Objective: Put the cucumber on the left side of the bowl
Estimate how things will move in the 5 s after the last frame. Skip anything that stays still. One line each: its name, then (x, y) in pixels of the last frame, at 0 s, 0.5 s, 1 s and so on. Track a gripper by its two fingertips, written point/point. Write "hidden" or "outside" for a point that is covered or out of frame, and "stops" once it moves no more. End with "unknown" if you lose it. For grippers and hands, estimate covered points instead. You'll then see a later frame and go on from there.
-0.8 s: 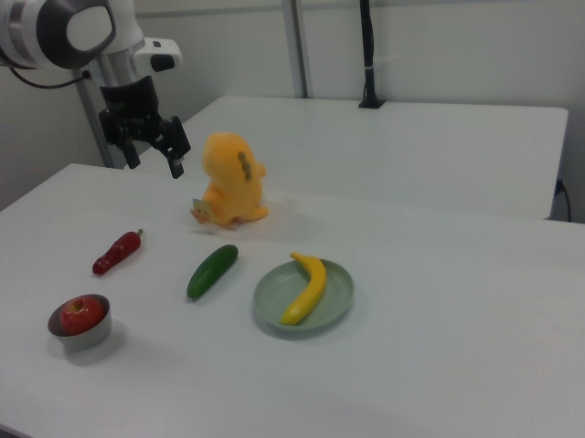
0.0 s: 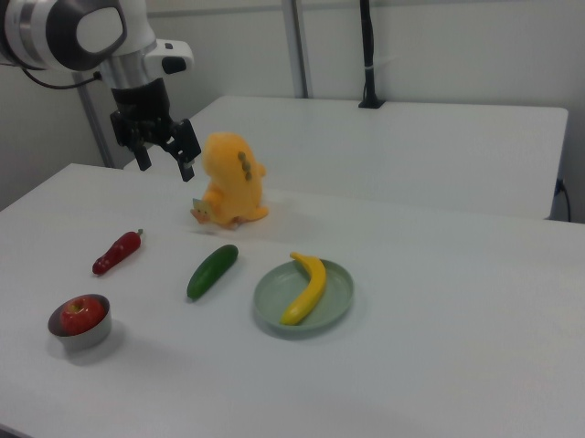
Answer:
green cucumber: (213, 271) (213, 271) (213, 271) (213, 271) (203, 269) (152, 257) (102, 248) (75, 279) (50, 308) stops
gripper: (188, 178)/(150, 169) (193, 194)/(152, 186) (223, 225)/(183, 219) (231, 255)/(194, 251) (228, 273)/(197, 270) (214, 267)/(195, 265) (107, 251)/(87, 249) (45, 292)/(27, 289) (58, 306)/(34, 303) (61, 259)/(30, 254) (116, 189)/(87, 178)

